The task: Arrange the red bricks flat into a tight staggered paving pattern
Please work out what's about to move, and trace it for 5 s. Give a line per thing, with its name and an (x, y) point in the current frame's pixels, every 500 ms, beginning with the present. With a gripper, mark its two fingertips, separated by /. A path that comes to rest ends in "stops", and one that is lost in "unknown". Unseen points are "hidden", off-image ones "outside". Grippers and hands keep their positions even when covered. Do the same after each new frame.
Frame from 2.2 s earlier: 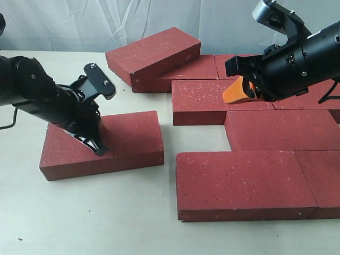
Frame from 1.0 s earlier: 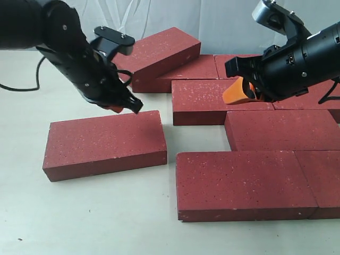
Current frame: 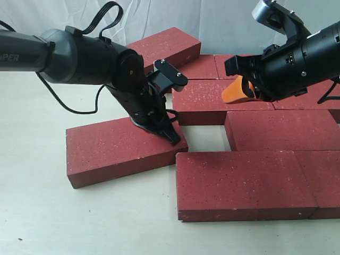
red brick: (125, 148) (122, 150) (120, 152) (120, 152) (120, 146) (118, 141) stops
robot's left gripper: (163, 135)/(163, 135) (134, 120)/(134, 121) (96, 153)/(96, 153) (78, 198)/(78, 198) (69, 180)/(70, 180) (63, 166)/(63, 166) (58, 154)/(58, 154) (35, 120)/(35, 120) (48, 136)/(49, 136) (63, 138)/(63, 138) (52, 139)/(52, 140)

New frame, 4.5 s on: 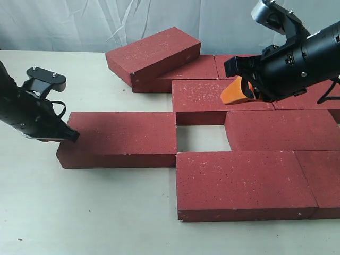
red brick: (118, 139) (118, 139) (118, 140) (118, 140) (117, 140) (117, 140) (117, 139) (119, 139) (139, 139) (158, 137) (173, 137)
robot's left gripper: (63, 138)/(63, 138) (52, 139)/(52, 140) (63, 142)/(64, 142) (54, 143)/(54, 143) (56, 139)/(56, 139) (63, 138)/(63, 138) (64, 141)/(64, 141) (66, 141)/(66, 141) (85, 141)/(85, 141) (105, 139)/(105, 139) (124, 142)/(124, 142)
robot's right gripper: (223, 99)/(223, 99) (223, 99)/(223, 99) (223, 99)/(223, 99) (184, 144)/(184, 144) (168, 157)/(168, 157) (169, 155)/(169, 155) (169, 158)/(169, 158) (163, 144)/(163, 144) (164, 140)/(164, 140) (188, 112)/(188, 112) (188, 112)/(188, 112)

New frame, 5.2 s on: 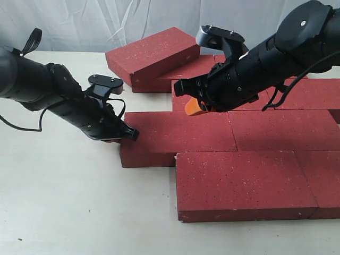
red brick: (154, 56) (154, 56) (154, 56) (154, 56) (154, 56) (154, 56) (154, 56) (140, 57) (132, 58) stops
robot's left gripper: (125, 141)/(125, 142) (97, 131)/(97, 131) (48, 96)/(48, 97) (28, 80)/(29, 80) (31, 74)/(32, 74) (33, 73)/(33, 73) (40, 84)/(40, 84) stops
robot's right gripper: (188, 112)/(188, 112) (187, 112)/(187, 112) (187, 112)/(187, 112) (191, 101)/(191, 101) (193, 48)/(193, 48) (209, 28)/(209, 28) (211, 32)/(211, 32) (186, 56)/(186, 56) (182, 44)/(182, 44) (178, 49)/(178, 49) (157, 61)/(157, 61)

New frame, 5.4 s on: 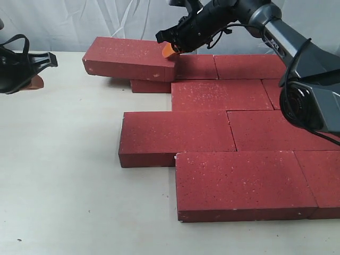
red brick: (131, 59) (122, 66) (120, 69) (110, 70) (109, 70) (105, 70) (105, 70) (105, 70) (105, 70) (105, 70) (108, 70)
robot's left gripper: (42, 84)/(42, 84) (42, 84)/(42, 84) (42, 84)/(43, 84) (43, 84)/(43, 84) (43, 84)/(43, 84) (43, 84)/(43, 84) (45, 82)/(45, 82) (63, 81)/(64, 81) (54, 67)/(55, 67) (71, 26)/(71, 26) (91, 77)/(91, 77)
robot's right gripper: (166, 54)/(166, 54) (144, 80)/(144, 80) (169, 54)/(169, 54) (111, 106)/(111, 106) (141, 71)/(141, 71) (100, 103)/(100, 103) (113, 94)/(113, 94) (212, 85)/(212, 85) (232, 88)/(232, 88) (223, 84)/(223, 84) (223, 84)/(223, 84)

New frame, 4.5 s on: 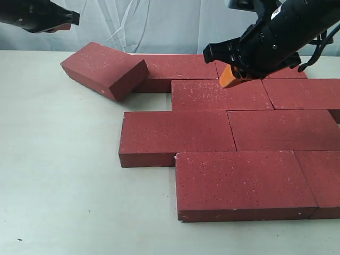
red brick: (105, 70) (108, 70) (108, 71) (108, 71) (101, 74) (94, 78) (93, 78) (93, 79) (78, 94) (53, 115) (53, 115)
robot's left gripper: (71, 26)/(71, 26) (91, 77)/(91, 77) (94, 45)/(95, 45) (141, 52)/(142, 53) (117, 72)/(118, 72) (89, 50)/(89, 50) (95, 73)/(95, 73) (92, 88)/(92, 88) (68, 106)/(69, 106) (35, 126)/(36, 126) (43, 68)/(43, 68)

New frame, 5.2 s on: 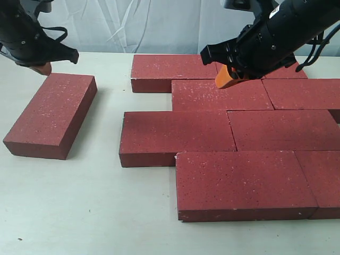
red brick: (53, 115) (56, 116) (66, 120) (75, 124) (76, 124) (76, 124) (82, 120) (79, 106) (81, 102) stops
robot's left gripper: (50, 72)/(50, 72) (42, 88)/(42, 88) (62, 103)/(63, 103) (80, 113)/(80, 113) (80, 83)/(80, 83) (83, 139)/(83, 139) (64, 164)/(64, 164) (45, 131)/(45, 132) (47, 121)/(47, 121) (47, 93)/(47, 93) (33, 89)/(33, 89)

